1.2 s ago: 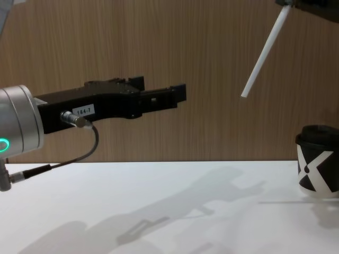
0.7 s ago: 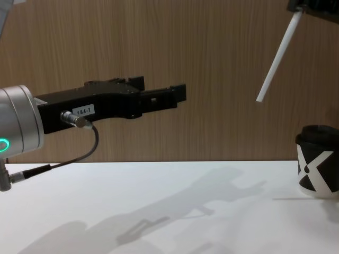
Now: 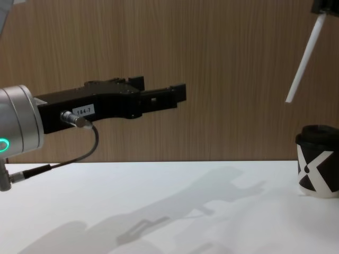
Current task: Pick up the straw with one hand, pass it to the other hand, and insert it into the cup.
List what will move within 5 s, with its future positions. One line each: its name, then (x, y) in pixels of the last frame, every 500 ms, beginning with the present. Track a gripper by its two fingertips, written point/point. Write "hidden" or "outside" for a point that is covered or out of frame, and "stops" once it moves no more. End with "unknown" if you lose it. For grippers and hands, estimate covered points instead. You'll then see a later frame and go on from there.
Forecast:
white straw: (307, 56) (325, 65) (336, 87) (338, 114) (338, 122) (337, 117) (337, 108) (338, 132) stops
left gripper: (181, 93)/(138, 83) (181, 93)/(138, 83) (181, 93)/(138, 83) (181, 93)/(138, 83) (181, 93)/(138, 83) (181, 93)/(138, 83) (181, 93)/(138, 83) (181, 93)/(138, 83) (181, 93)/(138, 83) (180, 88)/(138, 80) (177, 71)/(135, 67)
right gripper: (316, 7)/(325, 8) (329, 12)/(337, 14) outside outside outside outside (333, 61)/(338, 62) (322, 63)/(338, 61) (317, 64)/(338, 60) (316, 64)/(338, 60) (311, 64)/(338, 59)

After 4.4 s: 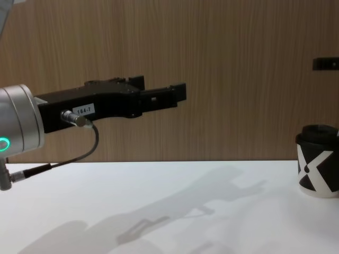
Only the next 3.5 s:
left gripper: (181, 92)/(138, 83) (177, 74)/(135, 70) (178, 59)/(137, 58) (195, 55)/(154, 47) (206, 52)/(165, 41) (212, 54)/(170, 43) (215, 58)/(174, 47) (216, 60)/(175, 48)
right gripper: (317, 64)/(338, 60) (312, 64)/(338, 59) (306, 65)/(338, 59) (296, 72)/(337, 64) (288, 74)/(332, 64) (284, 70)/(328, 61) (283, 67)/(327, 58) (283, 66)/(327, 58)

